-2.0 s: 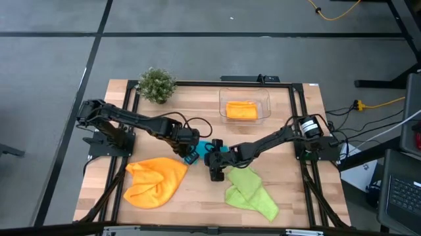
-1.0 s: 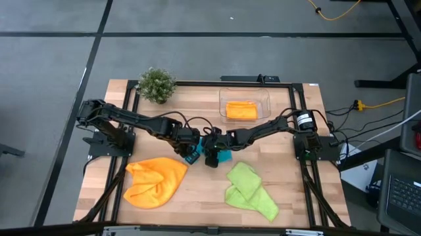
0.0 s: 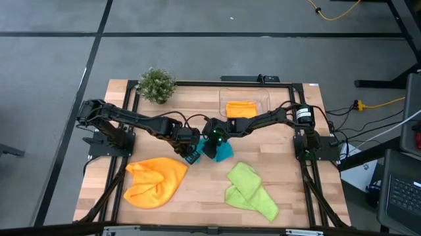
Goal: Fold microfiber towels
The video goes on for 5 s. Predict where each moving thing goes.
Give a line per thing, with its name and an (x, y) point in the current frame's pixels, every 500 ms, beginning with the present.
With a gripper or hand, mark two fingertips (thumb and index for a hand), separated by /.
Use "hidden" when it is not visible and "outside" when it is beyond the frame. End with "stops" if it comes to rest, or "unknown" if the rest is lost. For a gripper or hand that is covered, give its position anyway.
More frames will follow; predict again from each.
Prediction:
teal microfiber towel: (211, 151) (211, 152) (211, 152) (211, 151) (211, 150) (210, 147) (209, 144) (207, 142) (207, 161) (202, 164) (200, 158)
robot's left gripper: (189, 156)/(189, 156) (189, 157)/(189, 157) (189, 157)/(189, 157) (189, 156)/(189, 156) (188, 154)/(188, 154) (183, 135)/(183, 135) (177, 127)/(177, 127) (177, 137)/(177, 137) (180, 155)/(180, 156) (171, 143)/(171, 143) (170, 136)/(170, 136)
robot's right gripper: (202, 149)/(204, 146) (203, 155)/(205, 151) (202, 151)/(204, 149) (203, 149)/(203, 149) (212, 142)/(212, 142) (227, 130)/(227, 130) (230, 126)/(230, 126) (230, 138)/(230, 138) (232, 151)/(232, 151) (219, 138)/(219, 138) (217, 132)/(217, 132)

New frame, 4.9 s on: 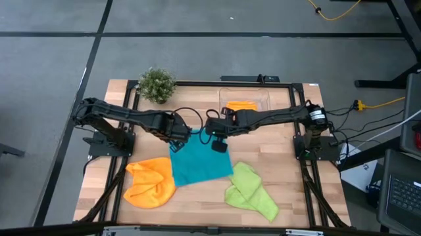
teal microfiber towel: (200, 157) (200, 162) (201, 166) stops
passer-by's hand: outside outside outside outside outside outside outside outside (87, 17)/(83, 21) (157, 26)/(154, 30) (193, 30)/(190, 35)
robot's left gripper: (169, 134)/(169, 134) (172, 145)/(172, 145) (175, 160)/(175, 160) (177, 171)/(177, 171) (178, 176)/(178, 176) (174, 178)/(174, 178) (176, 182)/(179, 186) (179, 175)/(182, 180) (181, 163)/(184, 168) (177, 162)/(181, 166) (174, 159)/(178, 163)
robot's right gripper: (217, 130)/(217, 130) (218, 142)/(218, 142) (220, 156)/(220, 156) (222, 167)/(222, 167) (227, 171)/(227, 171) (228, 175)/(228, 173) (232, 176)/(231, 171) (233, 169)/(233, 164) (236, 172)/(237, 168) (228, 160)/(230, 157) (225, 156)/(227, 153)

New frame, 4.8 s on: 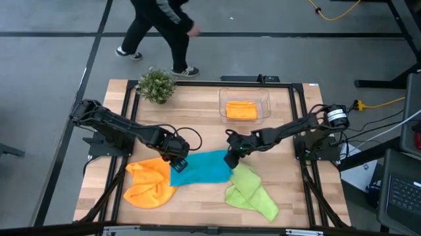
passer-by's hand: (199, 31)/(197, 36) (183, 29)/(179, 33) (142, 3)/(139, 8) outside outside outside outside outside outside outside outside
robot's left gripper: (174, 160)/(178, 164) (175, 158)/(178, 162) (175, 158)/(178, 161) (175, 159)/(178, 163) (174, 159)/(178, 163) (175, 158)/(178, 162) (175, 157)/(179, 161) (197, 157)/(199, 162) (196, 159)/(198, 164) (182, 156)/(184, 161) (187, 152)/(189, 157)
robot's right gripper: (226, 159)/(228, 156) (227, 157)/(229, 154) (224, 157)/(227, 154) (225, 155)/(226, 155) (224, 152)/(224, 152) (229, 147)/(229, 147) (230, 143)/(231, 141) (225, 151)/(225, 149) (228, 158)/(228, 156) (231, 156)/(231, 154) (225, 153)/(226, 151)

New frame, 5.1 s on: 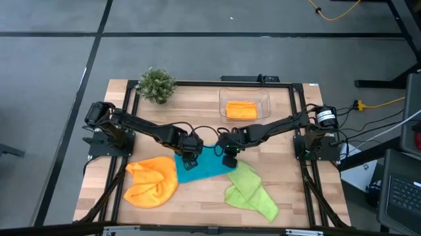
teal microfiber towel: (205, 163) (205, 163) (205, 163) (205, 163) (205, 162) (203, 161) (199, 157) stops
orange microfiber towel: (153, 182) (153, 182) (153, 182) (153, 182) (153, 182) (153, 182) (153, 182) (153, 182) (153, 182) (152, 182) (146, 188)
robot's left gripper: (189, 152)/(191, 157) (202, 156)/(204, 161) (172, 143)/(175, 149) (172, 156)/(174, 161) (184, 155)/(185, 160) (183, 158)/(184, 163) (182, 160)/(183, 166) (184, 161)/(184, 166) (183, 160)/(185, 165) (168, 180)/(170, 185) (147, 196)/(149, 202)
robot's right gripper: (225, 152)/(226, 150) (229, 147)/(230, 145) (242, 143)/(242, 140) (244, 158)/(245, 157) (222, 163)/(223, 162) (224, 155)/(224, 154) (214, 144)/(214, 143) (221, 145)/(221, 144) (252, 165)/(253, 163) (240, 173)/(241, 172) (241, 173)/(241, 171)

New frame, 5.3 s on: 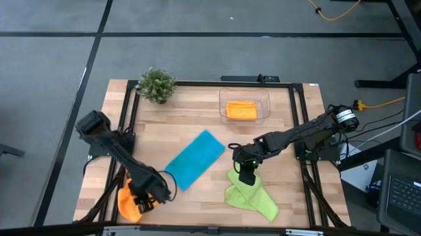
teal microfiber towel: (195, 160) (195, 160) (195, 160) (186, 148) stops
robot's left gripper: (133, 196)/(135, 201) (177, 162)/(179, 167) (207, 143)/(209, 147) (183, 125)/(187, 128) (182, 125)/(186, 129) (161, 136)/(165, 141) (167, 163)/(170, 166) (167, 166)/(171, 170) (173, 168)/(177, 171) (170, 165)/(174, 169) (169, 166)/(173, 169)
robot's right gripper: (241, 173)/(241, 172) (241, 173)/(241, 172) (241, 171)/(242, 170) (241, 171)/(241, 170) (240, 168)/(240, 167) (217, 167)/(217, 166) (217, 163)/(218, 162) (217, 163)/(218, 162) (219, 164)/(220, 163) (224, 164)/(225, 163) (224, 164)/(225, 163)

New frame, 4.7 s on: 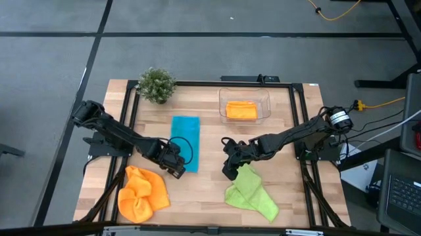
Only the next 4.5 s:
robot's left gripper: (171, 166)/(175, 169) (174, 172)/(178, 174) (186, 177)/(189, 180) (195, 178)/(196, 183) (200, 182)/(199, 187) (188, 181)/(189, 187) (190, 169)/(191, 178) (188, 175)/(189, 184) (188, 175)/(189, 183) (187, 176)/(188, 180)
robot's right gripper: (224, 164)/(225, 163) (224, 164)/(225, 163) (225, 165)/(226, 164) (223, 166)/(224, 165) (219, 175)/(218, 168) (217, 178)/(216, 167) (208, 176)/(204, 164) (210, 176)/(207, 165) (211, 172)/(208, 163) (212, 168)/(211, 164)

